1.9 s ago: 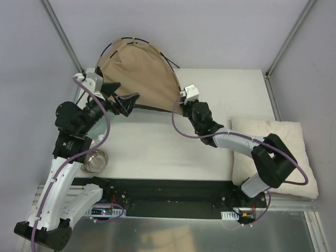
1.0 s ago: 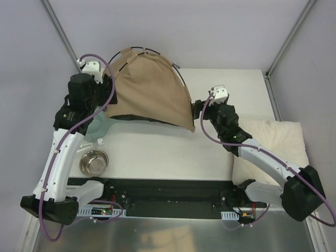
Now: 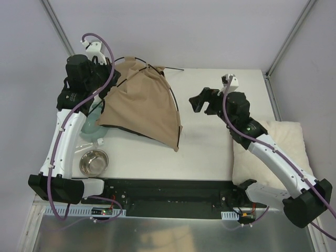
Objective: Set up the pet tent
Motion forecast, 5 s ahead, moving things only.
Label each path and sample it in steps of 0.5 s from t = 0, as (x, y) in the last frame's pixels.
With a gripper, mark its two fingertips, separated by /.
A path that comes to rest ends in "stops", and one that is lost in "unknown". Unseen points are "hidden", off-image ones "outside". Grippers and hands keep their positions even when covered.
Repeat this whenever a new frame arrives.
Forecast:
tan fabric pet tent: (141, 102) (141, 102) (145, 97) (163, 94) (176, 101) (182, 106) (182, 106) (182, 106) (180, 104) (183, 94) (187, 87)
robot's left gripper: (120, 72)/(120, 72) (110, 72)/(121, 73) (108, 77)/(120, 79) (108, 84)/(122, 85) (119, 92)/(132, 94) (127, 95)/(138, 96) (115, 90)/(129, 90) (104, 91)/(120, 90) (105, 98)/(121, 97) (128, 119)/(139, 119) (148, 111)/(159, 119)
robot's right gripper: (190, 99)/(207, 99) (171, 99)/(184, 98) (175, 91)/(176, 91) (195, 83)/(195, 83) (216, 81)/(217, 81) (213, 87)/(231, 80) (166, 108)/(177, 111) (133, 135)/(143, 137) (136, 133)/(136, 133) (151, 114)/(151, 114) (155, 105)/(155, 105)

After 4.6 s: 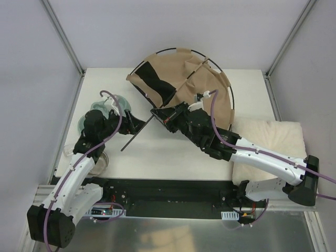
tan fabric pet tent: (185, 90) (188, 86) (190, 85) (191, 84) (194, 84) (196, 85) (198, 85) (196, 86) stops
robot's left gripper: (135, 120)/(146, 122) (148, 107)/(159, 115) (153, 101)/(163, 110) (156, 92)/(167, 103) (162, 96)/(167, 101) (164, 100)/(165, 100) (160, 107)/(160, 108) (158, 114)/(158, 115) (154, 115)/(154, 116) (154, 117)/(154, 118) (148, 112)/(149, 112)
robot's right gripper: (153, 111)/(153, 111) (156, 101)/(156, 101) (156, 98)/(156, 98) (157, 95)/(157, 96) (158, 95)/(158, 95) (164, 97)/(164, 97) (180, 89)/(180, 90) (179, 94)/(179, 94) (176, 96)/(176, 96) (174, 94)/(174, 94) (171, 90)/(171, 90)

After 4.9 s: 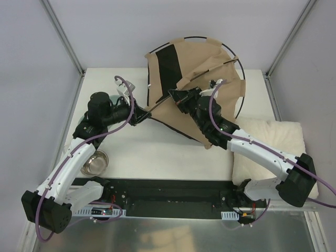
tan fabric pet tent: (196, 88) (190, 86) (186, 86) (183, 84) (186, 83) (193, 87) (193, 87) (193, 87) (190, 86) (188, 87) (182, 87)
robot's left gripper: (149, 113)/(150, 113) (143, 112)/(144, 112) (141, 115)/(141, 115) (140, 117)/(141, 117) (140, 115)/(141, 116) (144, 119)/(145, 119) (144, 117)/(145, 118) (144, 117)/(145, 117) (144, 117)/(145, 118) (143, 118)/(143, 118) (136, 113)/(143, 119)
robot's right gripper: (172, 91)/(172, 91) (160, 92)/(163, 95) (144, 104)/(150, 107) (139, 109)/(142, 111) (144, 108)/(144, 108) (153, 100)/(154, 100) (154, 99)/(154, 100) (154, 100)/(155, 101) (149, 103)/(149, 103) (147, 103)/(147, 103) (143, 112)/(143, 112)

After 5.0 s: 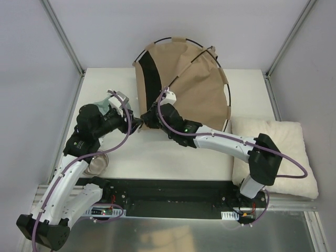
tan fabric pet tent: (182, 87) (178, 99) (175, 106) (173, 111) (173, 111) (172, 108) (167, 107) (184, 94) (188, 90) (185, 99) (185, 99)
robot's left gripper: (134, 111)/(143, 119) (125, 106)/(138, 114) (120, 101)/(139, 108) (131, 107)/(146, 115) (131, 113)/(145, 119) (130, 114)/(145, 120) (129, 114)/(144, 121) (125, 107)/(141, 114) (129, 110)/(144, 115) (146, 121)/(158, 124) (167, 123)/(177, 129)
robot's right gripper: (143, 116)/(144, 116) (139, 121)/(147, 122) (146, 124)/(162, 125) (186, 101)/(203, 101) (195, 90)/(203, 89) (193, 92)/(198, 90) (190, 94)/(190, 93) (197, 80)/(198, 80) (187, 76)/(188, 76) (173, 80)/(188, 84) (192, 78)/(209, 84)

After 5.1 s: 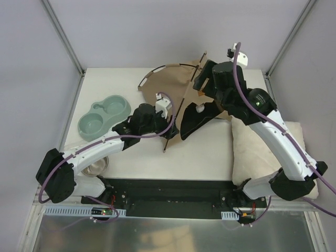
tan fabric pet tent: (185, 99) (185, 95) (168, 87) (157, 86) (153, 86) (155, 86) (168, 86) (180, 80) (184, 69) (180, 63) (173, 65)
robot's left gripper: (170, 124)/(179, 130) (169, 117)/(169, 118) (147, 100)/(147, 100) (132, 97)/(132, 98) (128, 98)/(129, 98) (127, 96)/(128, 96) (135, 91)/(136, 91) (145, 71)/(149, 73) (120, 64)/(135, 63) (134, 84)/(146, 84) (155, 116)/(163, 119)
robot's right gripper: (197, 79)/(214, 86) (207, 86)/(223, 93) (213, 93)/(234, 93) (213, 106)/(233, 102) (210, 104)/(222, 100) (205, 107)/(205, 107) (215, 109)/(216, 109) (211, 112)/(212, 112) (194, 101)/(195, 102) (182, 91)/(183, 91) (166, 95)/(167, 95)

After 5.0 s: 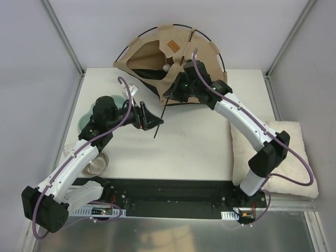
robot's left gripper: (155, 116)/(163, 120) (159, 125)/(159, 125) (159, 122)/(160, 122) (155, 119)/(159, 121) (133, 104)/(149, 106) (150, 91)/(162, 96) (158, 86)/(164, 89) (161, 88)/(164, 91) (163, 90)/(164, 91) (162, 98)/(163, 99) (159, 105)/(159, 105)
robot's right gripper: (165, 95)/(166, 96) (164, 95)/(166, 96) (156, 113)/(162, 115) (155, 114)/(156, 114) (157, 111)/(157, 111) (155, 107)/(155, 107) (155, 106)/(155, 106) (154, 105)/(154, 105) (154, 104)/(155, 105) (168, 99)/(168, 100) (169, 90)/(169, 90)

